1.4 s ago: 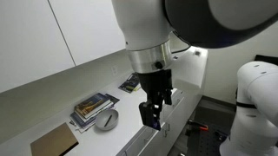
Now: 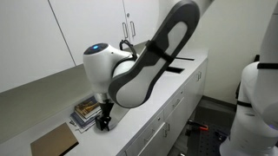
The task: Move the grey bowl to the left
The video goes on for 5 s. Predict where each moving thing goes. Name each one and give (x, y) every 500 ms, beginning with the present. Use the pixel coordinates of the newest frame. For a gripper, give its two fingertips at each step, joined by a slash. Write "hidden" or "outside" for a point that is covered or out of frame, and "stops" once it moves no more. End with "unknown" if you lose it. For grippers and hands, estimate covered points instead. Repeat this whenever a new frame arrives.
grey bowl: (107, 120) (107, 120) (107, 120) (107, 120) (107, 120) (107, 120) (111, 120) (109, 123) (107, 130) (102, 142) (98, 145)
black pen: (108, 121) (108, 121) (108, 121) (108, 121) (108, 121) (108, 121) (112, 121) (112, 126) (109, 134) (104, 146) (100, 149)
gripper: (120, 114)/(107, 129) (110, 113)/(98, 126) (110, 113)/(98, 126) (109, 118)/(98, 130) (106, 120)/(95, 131) (107, 122)/(99, 130) (105, 128)/(103, 130) (100, 131)/(100, 131) (97, 142)/(97, 142) outside outside

